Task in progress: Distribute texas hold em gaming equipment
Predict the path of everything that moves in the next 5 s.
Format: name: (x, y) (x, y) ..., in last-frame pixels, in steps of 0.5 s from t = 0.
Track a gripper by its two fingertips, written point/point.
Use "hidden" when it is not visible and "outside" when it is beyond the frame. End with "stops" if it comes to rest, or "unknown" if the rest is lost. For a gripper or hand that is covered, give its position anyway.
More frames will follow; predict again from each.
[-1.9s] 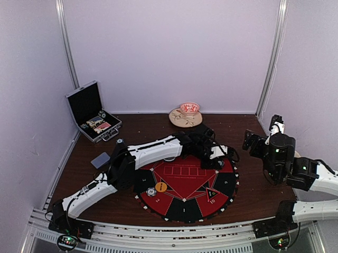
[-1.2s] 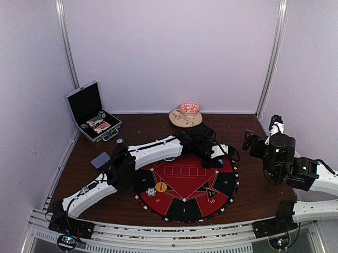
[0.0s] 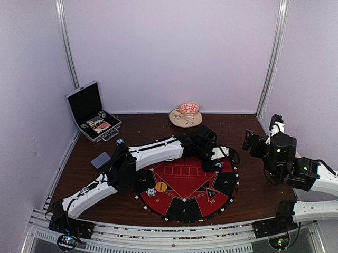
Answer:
robot's left gripper: (221, 157)/(221, 172) (207, 128)/(209, 151) (127, 111)/(138, 125) (118, 127)/(129, 137) (116, 132)/(126, 141) (116, 133)/(125, 141) (116, 136)/(123, 142) (116, 137)/(123, 143) (117, 139)/(122, 144) stops
robot's right gripper: (246, 132)/(266, 138) (245, 132)/(265, 138) (233, 139)/(254, 142) (226, 145)/(247, 145) stops

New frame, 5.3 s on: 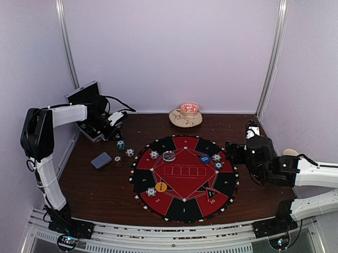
green poker chips: (118, 136) (118, 140) (131, 156) (143, 186) (154, 202) (161, 198) stops
robot's left gripper: (117, 135)/(121, 139) (118, 137)/(122, 142) (129, 152)/(131, 158) (142, 185)/(140, 193) (155, 198)/(151, 206) (162, 194)/(159, 203) (163, 194)/(160, 202) (163, 193)/(160, 202) (164, 192)/(159, 204) (164, 172)/(160, 192) (128, 122)/(137, 140)

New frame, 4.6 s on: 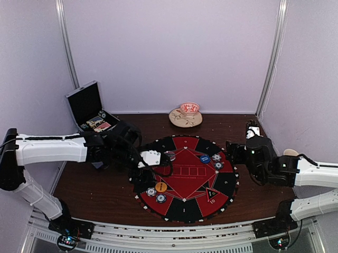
green poker chips: hidden (121, 144) (121, 144) (121, 144) (121, 144) (121, 144) (121, 144) (122, 143) (123, 142) (125, 140) (131, 145)
robot's left gripper: (157, 157)/(155, 180) (123, 117)/(133, 131) (115, 129)/(126, 137) (115, 135)/(125, 142) (115, 138)/(124, 145) (117, 140)/(124, 146) (119, 141)/(124, 145) (120, 141)/(124, 145) (119, 141)/(123, 145) (121, 135)/(125, 140) (137, 146)/(139, 151)

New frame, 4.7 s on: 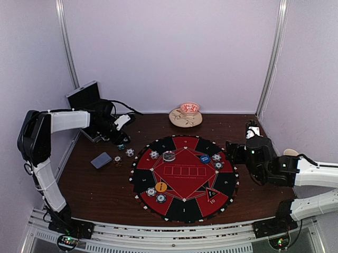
green poker chips: (126, 140) (134, 148) (142, 156) (147, 161) stops
robot's left gripper: (126, 137)/(130, 142) (139, 147)/(142, 153) (146, 155)/(148, 161) (147, 157)/(150, 163) (148, 158)/(151, 164) (149, 158)/(152, 164) (149, 156)/(153, 164) (148, 155)/(151, 164) (126, 142)/(132, 153) (116, 152)/(122, 162) (114, 150)/(120, 161)

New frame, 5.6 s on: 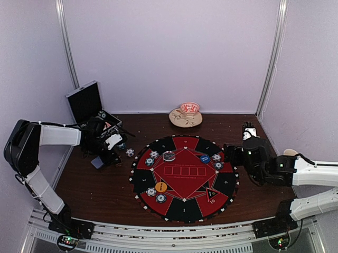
black and red poker chips: (118, 159) (118, 159) (118, 157) (123, 152) (147, 148) (173, 163) (190, 177) (195, 180) (195, 181) (195, 181) hidden
robot's left gripper: (114, 153)/(120, 161) (116, 155)/(119, 160) (116, 153)/(119, 159) (118, 149)/(122, 154) (144, 144)/(146, 151) (176, 163)/(178, 170) (191, 173)/(192, 180) (196, 177)/(197, 185) (191, 163)/(194, 183) (134, 124)/(143, 142) (118, 136)/(128, 153)
robot's right gripper: (224, 145)/(246, 145) (224, 145)/(246, 145) (224, 145)/(246, 145) (224, 146)/(246, 145) (224, 146)/(245, 145) (230, 140)/(251, 141) (231, 139)/(253, 141) (231, 139)/(253, 141) (230, 136)/(252, 138) (195, 153)/(216, 147) (182, 180)/(199, 171)

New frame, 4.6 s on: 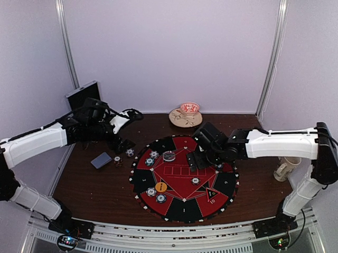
black and red poker chips: (195, 181) hidden hidden hidden hidden hidden hidden hidden (227, 162) stops
robot's left gripper: (124, 127)/(135, 145) (117, 134)/(128, 152) (116, 133)/(127, 151) (115, 131)/(127, 149) stops
robot's right gripper: (188, 163)/(209, 155) (182, 181)/(199, 172) (186, 186)/(202, 178) (188, 184)/(200, 178) (191, 183)/(198, 179) (192, 180)/(200, 177) (207, 160)/(215, 158) (225, 159)/(233, 158) (224, 159)/(231, 159) (224, 160)/(231, 159) (221, 157)/(232, 157)

